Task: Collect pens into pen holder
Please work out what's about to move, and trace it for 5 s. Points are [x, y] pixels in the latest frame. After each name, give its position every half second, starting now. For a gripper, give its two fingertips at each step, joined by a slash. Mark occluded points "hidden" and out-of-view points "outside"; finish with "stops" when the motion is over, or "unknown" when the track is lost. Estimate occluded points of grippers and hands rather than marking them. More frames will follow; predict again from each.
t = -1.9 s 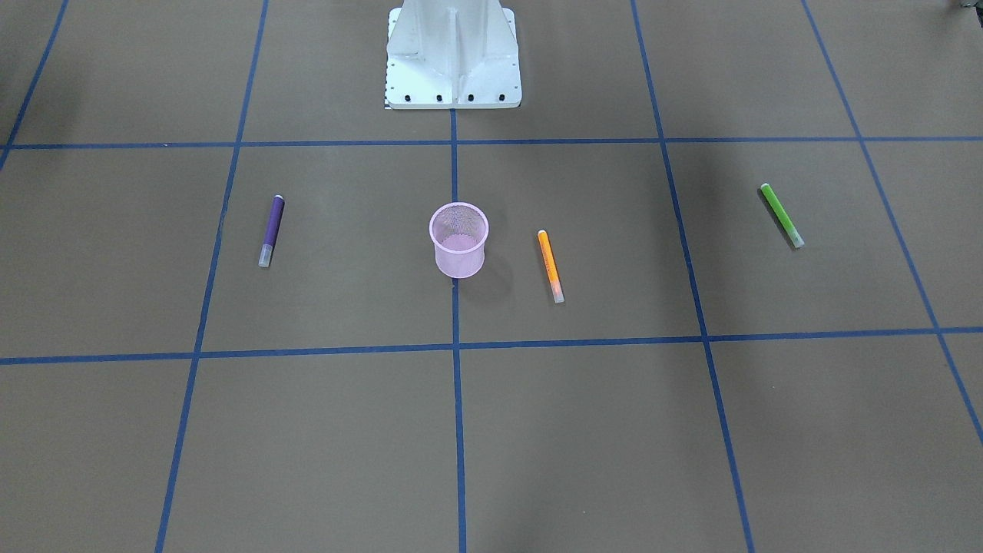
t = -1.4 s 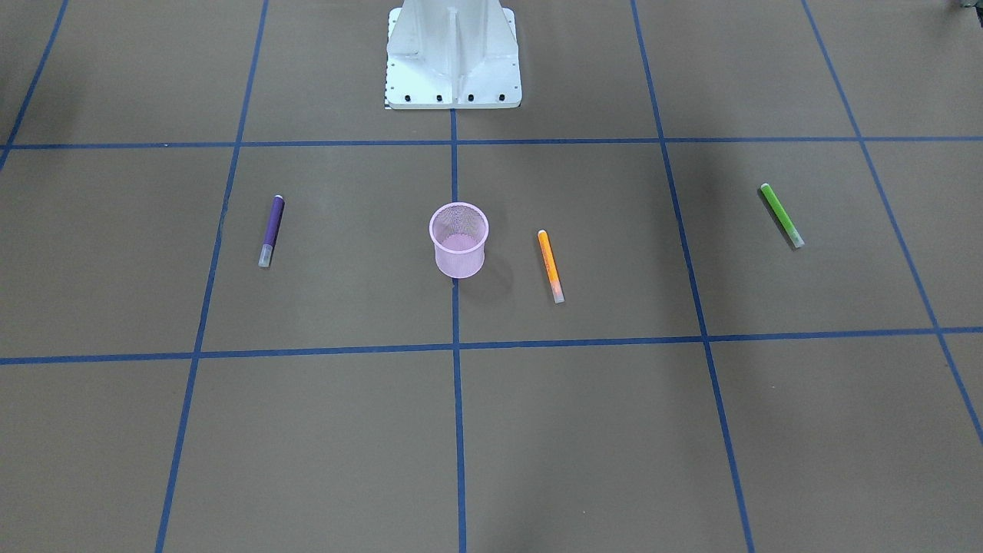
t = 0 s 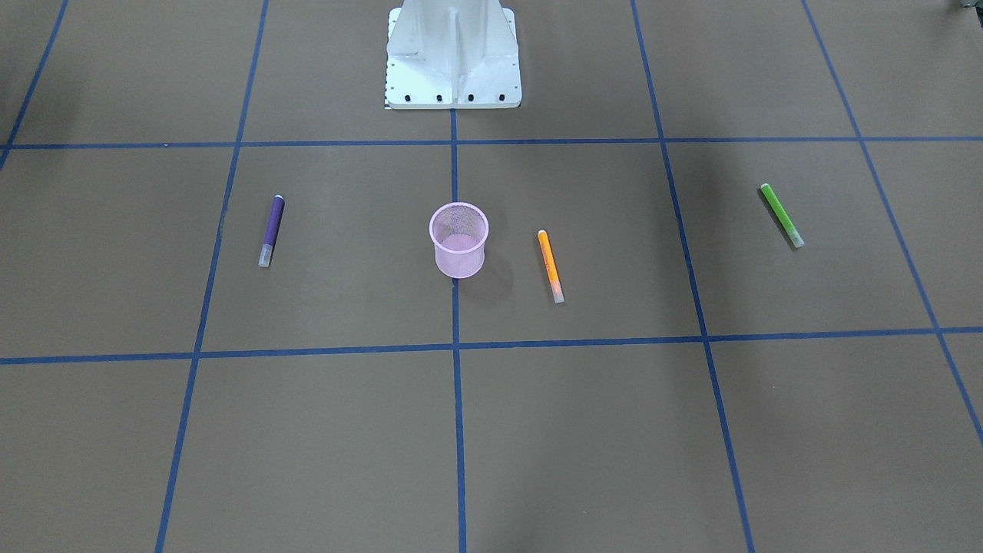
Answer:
yellow pen: hidden hidden hidden hidden [186, 252] [361, 217] [444, 197] [454, 216] [462, 234] stops
robot's left gripper: outside outside outside outside outside outside/[962, 236] outside/[950, 239] outside/[949, 239] outside/[950, 239] outside/[943, 241] [949, 235]/[899, 229]
robot's right gripper: outside outside outside outside [171, 260]/[158, 269] [372, 222]/[361, 229] [453, 202]/[442, 208] [460, 219]/[449, 224] [482, 210]/[448, 226] [476, 233]/[417, 254] [378, 287]/[313, 299]

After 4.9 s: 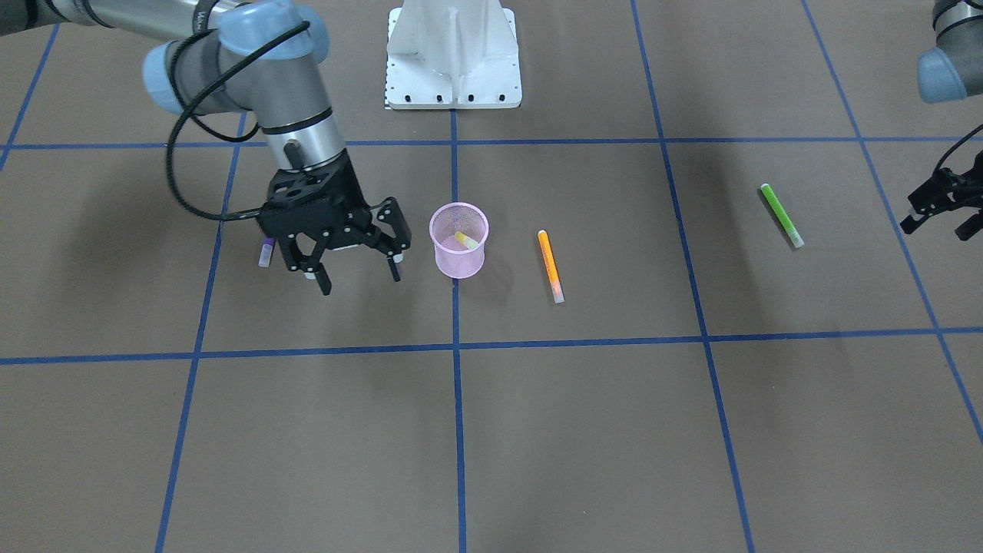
green pen: [782, 215] [782, 215] [782, 215] [780, 213] [777, 210] [773, 206] [720, 214] [654, 225] [577, 207] [514, 195] [492, 214]
robot's left gripper: [960, 239]/[908, 231] [894, 228]/[847, 228] [838, 230]/[795, 233] [813, 233]/[783, 235] [799, 234]/[787, 235] [789, 232]/[781, 232] [744, 241]/[734, 239] [669, 248]/[658, 243] [550, 212]/[539, 204] [501, 214]/[490, 207] [461, 226]/[451, 219]
robot's right gripper: [396, 282]/[332, 295] [262, 304]/[191, 322] [135, 305]/[58, 332] [112, 304]/[34, 332] [111, 304]/[33, 332] [110, 304]/[32, 332] [105, 304]/[27, 330] stops

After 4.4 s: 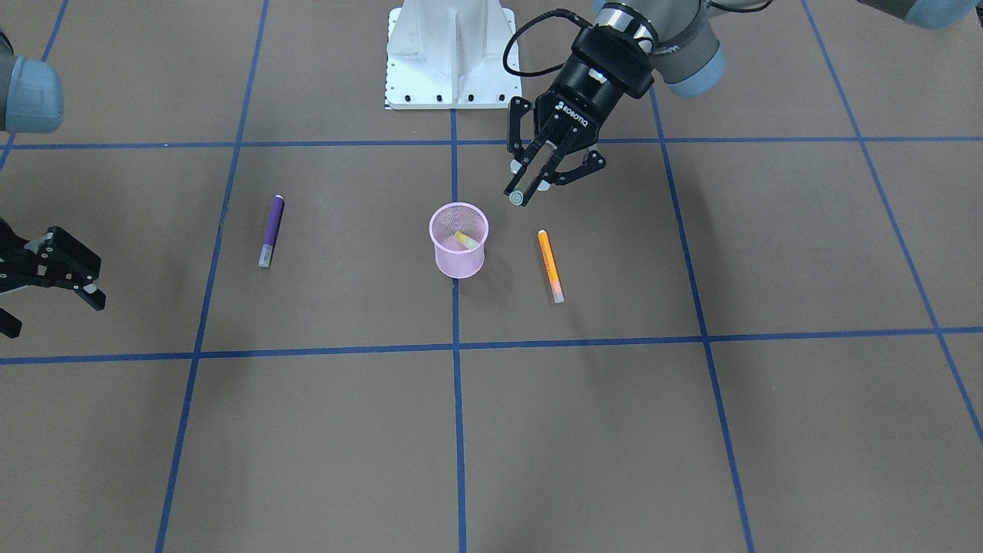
green pen: [519, 190] [497, 209] [475, 228] [459, 241] stops
robot's left gripper: [509, 208]/[498, 201] [467, 225]/[457, 219] [455, 225]/[444, 218] [454, 208]/[407, 171] [492, 212]/[438, 175] [584, 222]/[527, 193] [697, 201]/[633, 185] [718, 195]/[653, 183] stops
robot's right gripper: [103, 308]/[24, 333] [103, 309]/[24, 334] [103, 309]/[23, 334] [106, 308]/[27, 332] [135, 302]/[61, 317] [207, 281]/[141, 287] [258, 256]/[200, 256] [286, 242]/[235, 241] [283, 240]/[241, 238] [281, 242]/[254, 240] [279, 243]/[261, 242]

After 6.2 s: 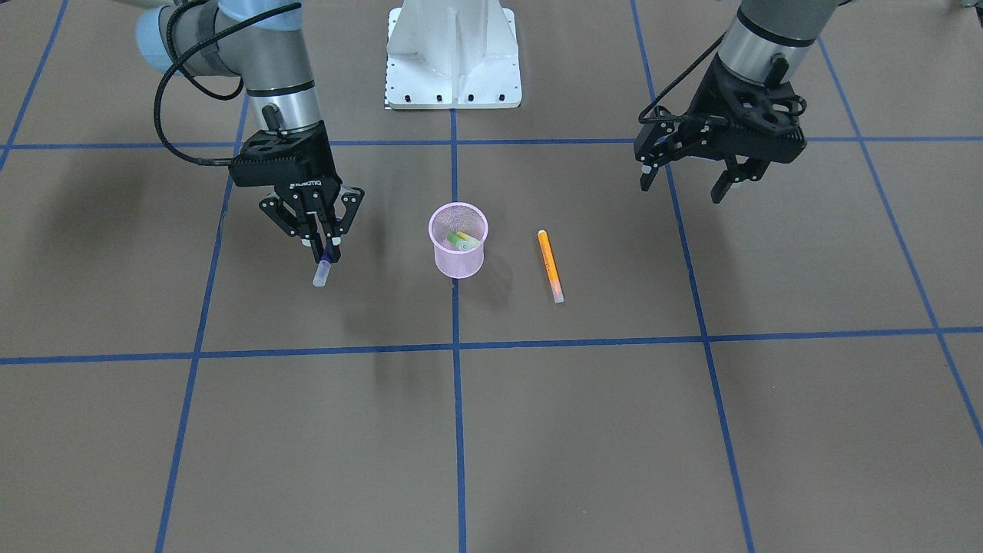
purple pen: [327, 258] [382, 229] [415, 222] [435, 228] [454, 236] stops
robot's left gripper: [708, 199]/[644, 187] [699, 205]/[636, 193] [700, 207]/[638, 197] [702, 209]/[640, 199] [702, 211]/[639, 201] [664, 210]/[603, 198] [624, 226]/[567, 223] [598, 262]/[547, 266] [581, 272]/[543, 278] [571, 274]/[548, 278] [568, 274]/[548, 277]
robot's right gripper: [346, 263]/[334, 264] [395, 238]/[383, 239] [427, 236]/[415, 237] [437, 236]/[425, 237] [470, 221]/[421, 226] [440, 260]/[378, 262] [330, 298]/[260, 300] [193, 302]/[113, 314] [141, 299]/[58, 315] stops

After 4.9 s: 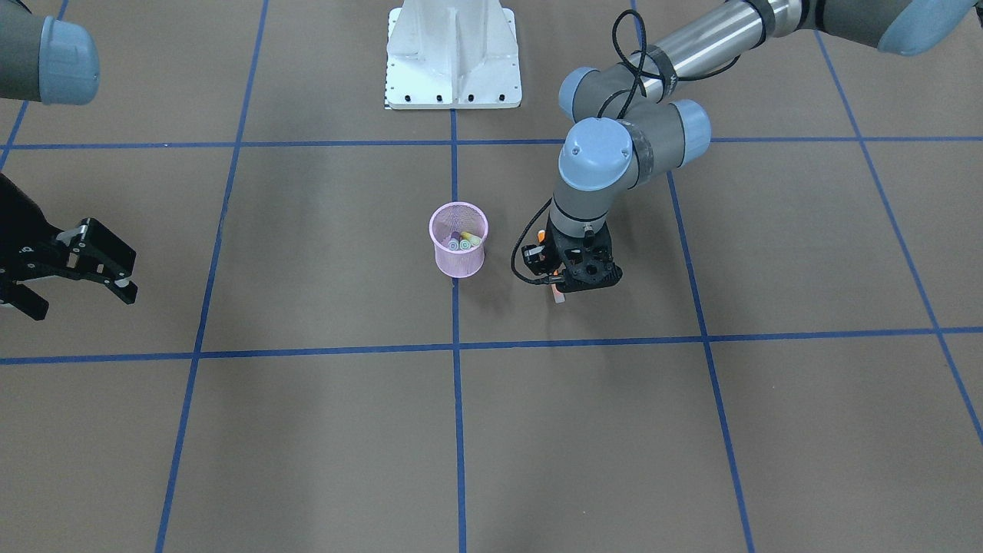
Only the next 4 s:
orange pen: [550, 266] [550, 266] [550, 266] [548, 264] [542, 259] [521, 251] [493, 242] [465, 232] [453, 229]
robot's left gripper: [568, 274]/[549, 277] [568, 275]/[548, 276] [565, 274]/[546, 275] [562, 274]/[548, 275] [552, 269]/[542, 270] [514, 234]/[502, 231] [470, 233]/[459, 226] [453, 240]/[443, 231] [447, 241]/[438, 233]

